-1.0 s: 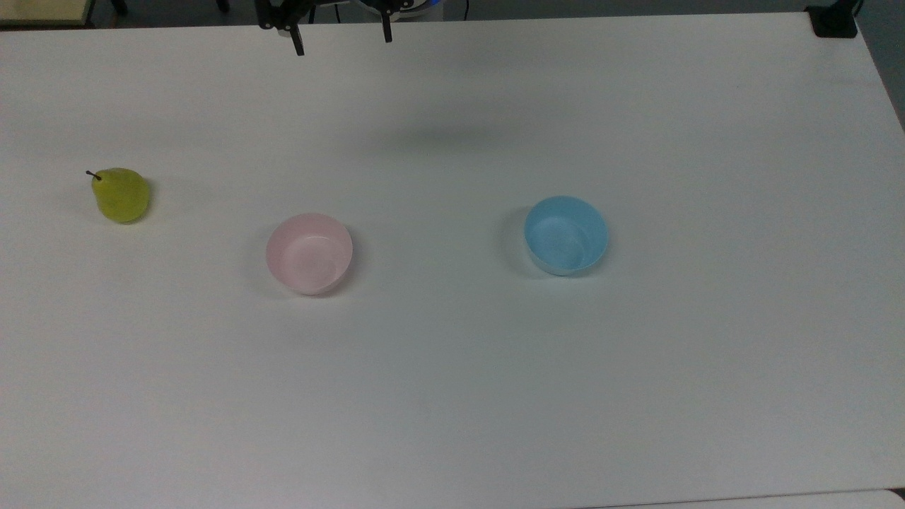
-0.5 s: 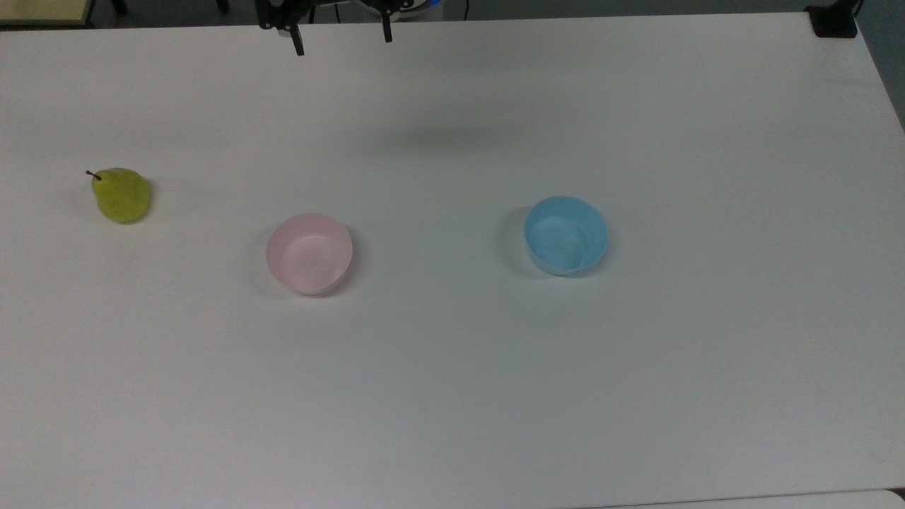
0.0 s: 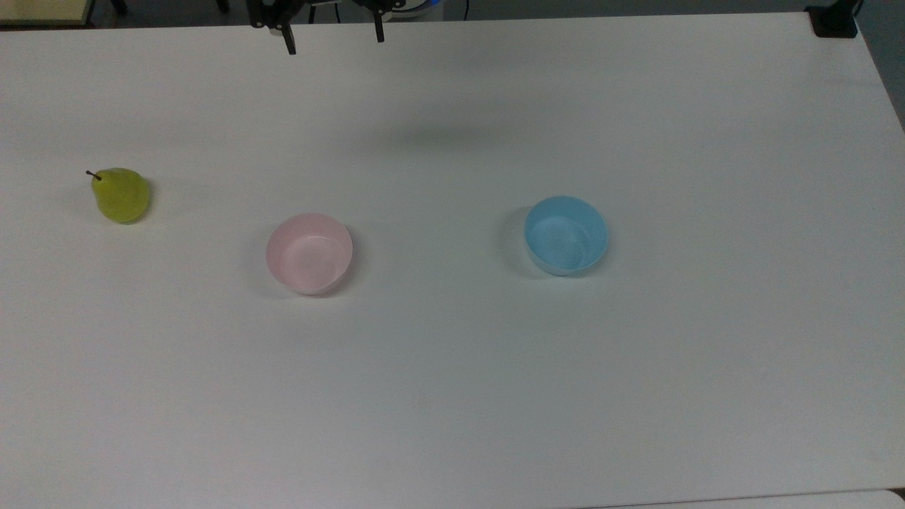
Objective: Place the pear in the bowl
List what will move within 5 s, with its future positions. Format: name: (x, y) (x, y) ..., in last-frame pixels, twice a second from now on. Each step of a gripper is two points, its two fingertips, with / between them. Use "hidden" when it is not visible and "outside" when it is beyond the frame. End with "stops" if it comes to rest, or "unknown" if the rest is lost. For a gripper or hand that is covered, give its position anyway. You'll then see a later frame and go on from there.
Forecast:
green pear: (122, 195) (122, 195) (122, 195) (122, 195) (122, 195) (122, 195) (122, 195) (122, 195) (125, 193) (126, 166) (152, 112)
black robot gripper: (293, 54)/(380, 41) (197, 67)/(285, 55) (98, 91)/(184, 83) (60, 131)/(141, 128) (66, 163)/(141, 160) (62, 179)/(135, 177) (75, 191)/(136, 188) (85, 193)/(134, 191) (94, 191)/(136, 189) (95, 166)/(140, 163) (119, 114)/(170, 107)

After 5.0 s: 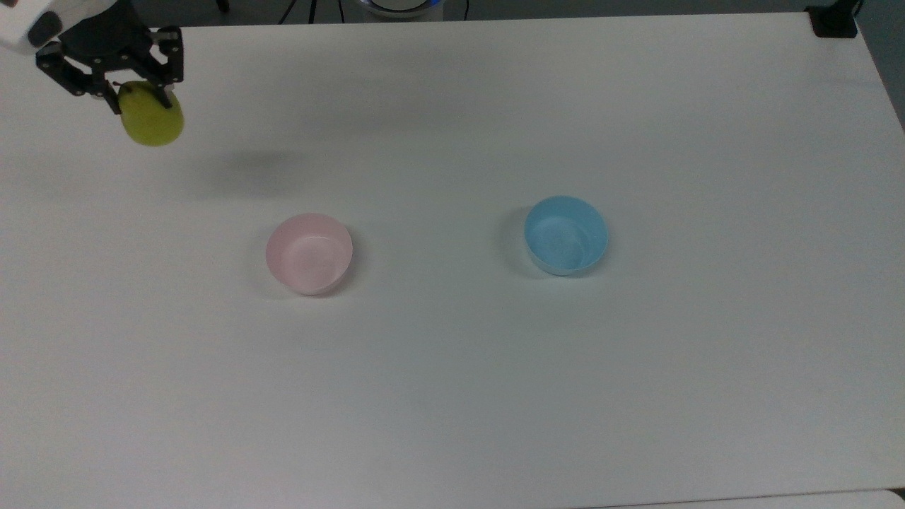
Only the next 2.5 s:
green pear: (150, 113) (220, 94) (293, 171) (307, 237) (308, 256) (308, 257)
black robot gripper: (117, 115)/(168, 107) (189, 94)/(241, 86) (265, 172)/(314, 165) (282, 238)/(326, 232) (277, 255)/(330, 250) (262, 253)/(337, 250)

